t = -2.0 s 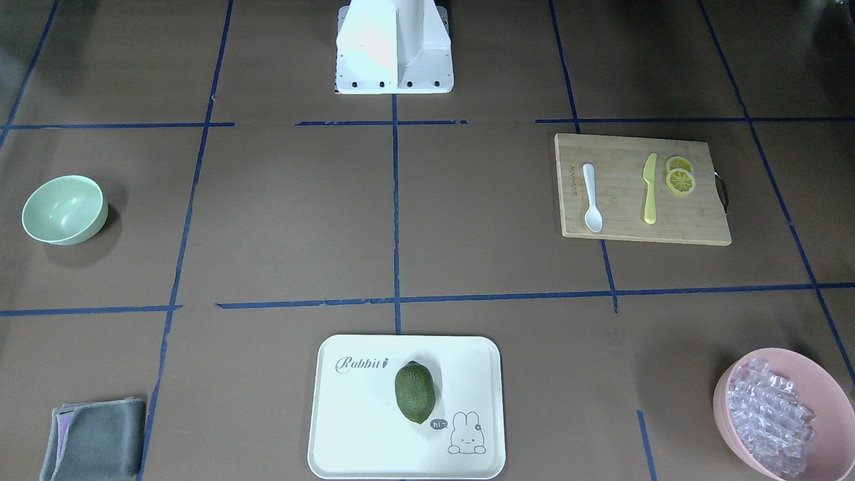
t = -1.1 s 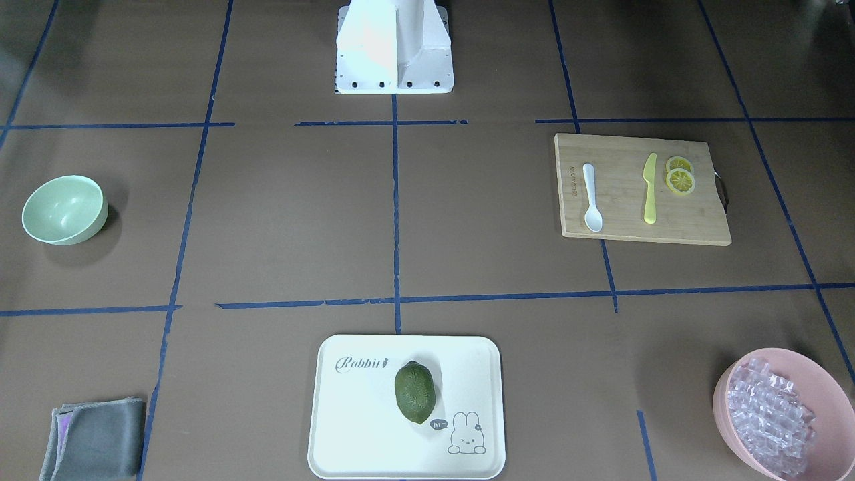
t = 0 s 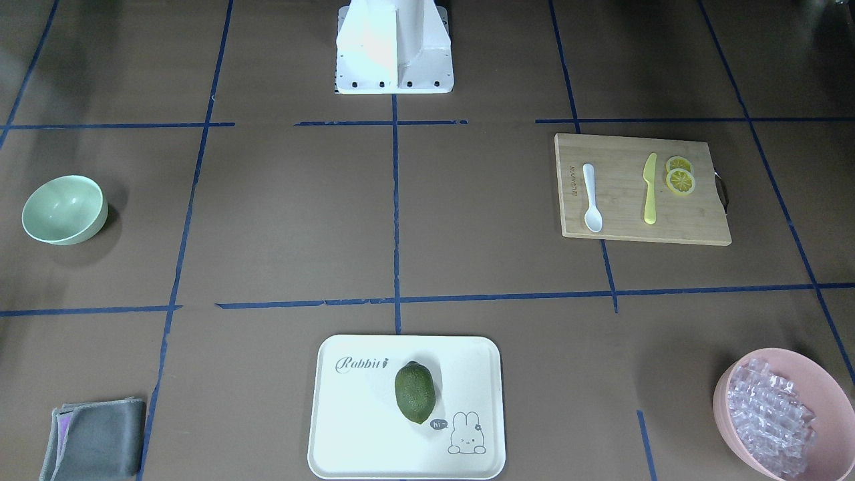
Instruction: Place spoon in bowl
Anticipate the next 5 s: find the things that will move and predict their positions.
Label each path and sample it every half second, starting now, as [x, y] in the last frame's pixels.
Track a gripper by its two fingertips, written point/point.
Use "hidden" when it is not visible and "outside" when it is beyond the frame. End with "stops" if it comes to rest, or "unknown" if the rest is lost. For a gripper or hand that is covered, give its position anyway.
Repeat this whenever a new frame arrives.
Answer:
mint green bowl: [64, 210] [64, 210] [64, 210] [63, 202] [96, 196] [189, 198] [280, 194] [366, 181] [393, 181] [398, 185] [402, 189]
robot's right gripper: outside [38, 206]/outside [42, 218]/outside [32, 224]/[27, 224] [32, 205]/[29, 206] [136, 221]/[134, 222] [271, 194]/[268, 195] [351, 180]/[348, 180] [363, 195]/[361, 195] [365, 197]/[363, 197] [370, 192]/[367, 193]

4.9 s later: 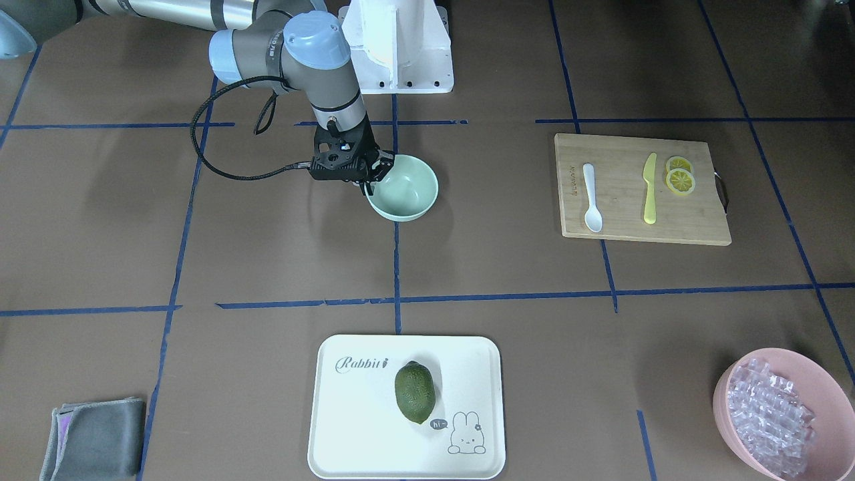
robot's left gripper: outside outside outside outside/[827, 153] [714, 147]/[664, 146] [633, 183]/[587, 183] [617, 199]/[575, 200] [614, 199]/[575, 200] [611, 200]/[576, 201] [605, 199]/[575, 200] [591, 198]/[584, 199]
robot's right gripper: [369, 193]/[366, 194] [380, 190]/[359, 191] [394, 181]/[347, 183] [356, 179]/[304, 180] [242, 184]/[182, 189] [78, 190]/[9, 200] [17, 182]/outside stops

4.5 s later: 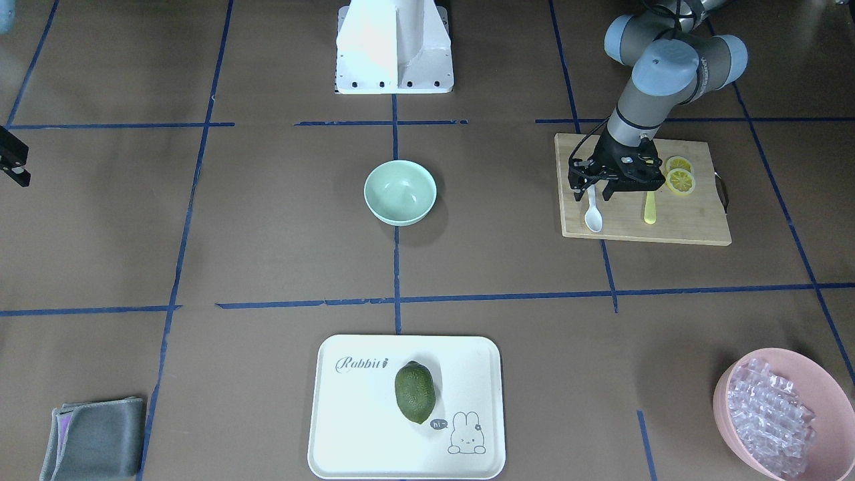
white plastic spoon: [592, 199] [592, 199] [570, 173] [514, 157] [439, 160] [403, 171] [404, 182] stops
robot's left gripper: [606, 199]/[575, 200] [591, 199]/[583, 199] [581, 169]/[574, 169] [518, 147]/[510, 147] [423, 150]/[415, 150] [402, 161]/[394, 161] [407, 161]/[391, 163] [419, 155]/[372, 157] [504, 149]/[454, 146] [664, 169]/[610, 159] [820, 180]/[763, 169]
robot's right gripper: [14, 186]/outside [15, 187]/outside [15, 187]/outside [14, 188]/outside [13, 187]/outside [13, 187]/outside [13, 187]/outside [13, 187]/outside outside outside outside

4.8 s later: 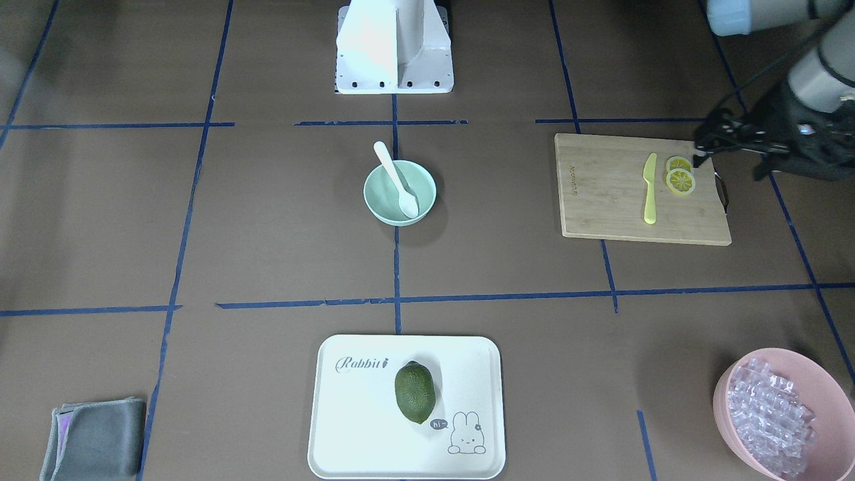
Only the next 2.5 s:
robot's left gripper: [749, 177]/[693, 165] outside/[819, 173] outside outside stops

